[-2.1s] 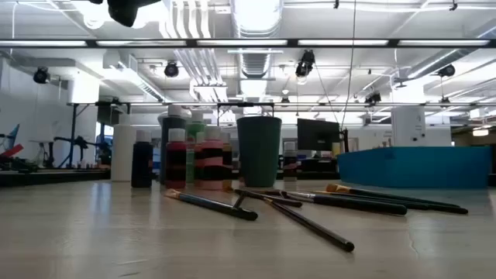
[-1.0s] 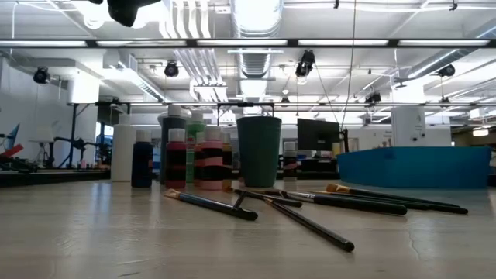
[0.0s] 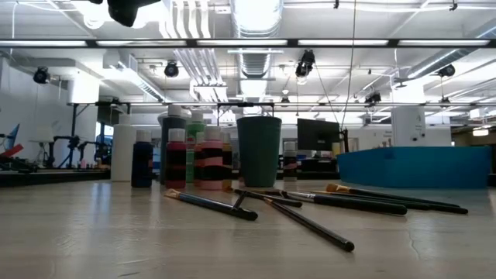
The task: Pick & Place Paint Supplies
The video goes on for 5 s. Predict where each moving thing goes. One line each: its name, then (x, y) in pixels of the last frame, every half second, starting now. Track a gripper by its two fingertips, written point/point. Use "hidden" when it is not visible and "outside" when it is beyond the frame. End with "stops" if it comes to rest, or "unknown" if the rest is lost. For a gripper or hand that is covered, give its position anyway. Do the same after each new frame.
robot's left gripper: (161, 0)/outside outside (162, 7)/outside (168, 24)/(165, 12) stops
robot's right gripper: outside outside outside (336, 82)/(342, 87) (317, 129)/(331, 136) (314, 158)/(329, 161) (325, 175)/(342, 177) (327, 184)/(339, 185) (327, 185)/(336, 186) (324, 188)/(336, 189) (329, 190)/(334, 190)

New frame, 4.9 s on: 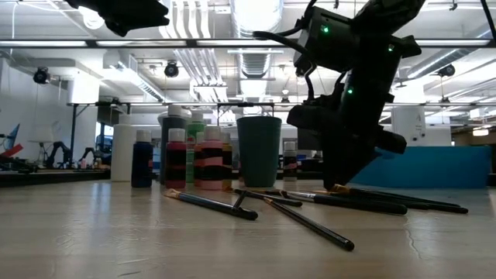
flat paintbrush with dark handle: (391, 197) (391, 197) (397, 156) (332, 105) (280, 77) (246, 69) (250, 86) (257, 100) (257, 115) (255, 135) (255, 139)
robot's right gripper: (328, 189)/(334, 189) (333, 192)/(333, 192) (325, 148)/(325, 148) (295, 79)/(295, 79) (256, 39)/(256, 39) (238, 32)/(238, 32) (245, 49)/(245, 49) (250, 63)/(250, 63) (246, 86)/(246, 86) (242, 104)/(242, 104) (242, 105)/(242, 105)

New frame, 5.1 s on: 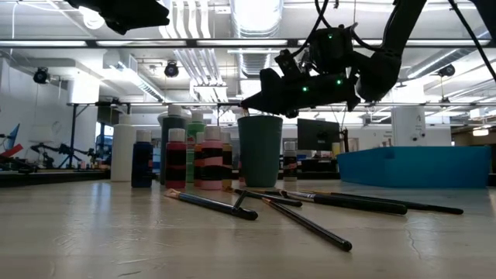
robot's right gripper: (242, 103)/(242, 103) (245, 86)/(250, 89) (266, 39)/(270, 46) (297, 35)/(299, 42) (308, 39)/(311, 46) (303, 31)/(306, 36) (320, 60)/(324, 62) (334, 73)/(338, 75) (324, 75)/(332, 78) (322, 94)/(330, 96) (321, 121)/(330, 122)

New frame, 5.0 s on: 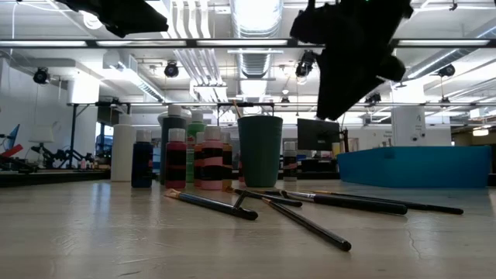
thin black fan paintbrush: (388, 201) (388, 201) (388, 201) (388, 201) (388, 201) (388, 201) (388, 201) (384, 201) (383, 194) (385, 184) (361, 150)
robot's right gripper: (321, 121)/(330, 122) (284, 135)/(301, 138) (296, 158)/(312, 154) (299, 170)/(314, 165) (296, 185)/(313, 179) (302, 199)/(315, 194) (308, 201)/(317, 198) (312, 200)/(315, 198) (314, 194)/(314, 193) (319, 167)/(319, 167) (307, 116)/(307, 116)

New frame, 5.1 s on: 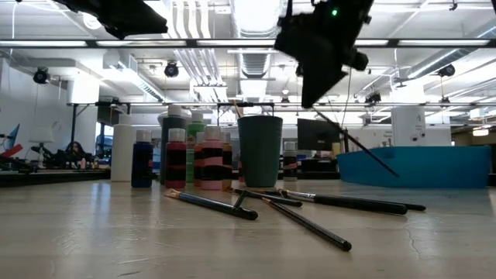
thin black fan paintbrush: (355, 142) (302, 74) (280, 73) (262, 76) (260, 100) (259, 123) (257, 142) stops
robot's right gripper: (305, 106)/(305, 106) (278, 39)/(278, 39) (259, 29)/(259, 29) (251, 32)/(251, 32) (246, 66)/(246, 67) (244, 95)/(244, 95) (243, 105)/(243, 105) (245, 108)/(246, 108) (237, 99)/(244, 100) (238, 85)/(243, 85) (274, 44)/(275, 45)

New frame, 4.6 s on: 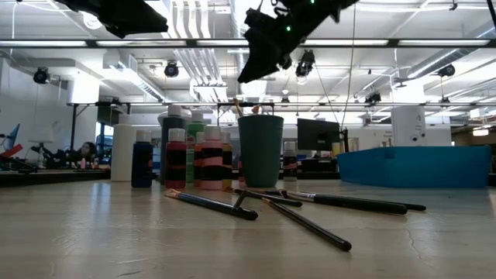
robot's left gripper: (168, 31)/(167, 23) (166, 34)/(166, 27) (160, 48)/(158, 41) (146, 63)/(136, 54) (145, 92)/(124, 82) (148, 134)/(119, 129) (167, 156)/(141, 155) (178, 175)/(152, 176) (179, 174)/(152, 178) (183, 172)/(153, 178) (182, 193)/(150, 199)
robot's right gripper: (240, 80)/(245, 81) (286, 32)/(287, 33) (313, 33)/(314, 36) (309, 18)/(309, 18) (312, 20)/(312, 20) (316, 26)/(316, 26) (317, 28)/(317, 28) (318, 30)/(318, 30) (320, 34)/(320, 34) (323, 45)/(323, 45) (323, 46)/(323, 46)

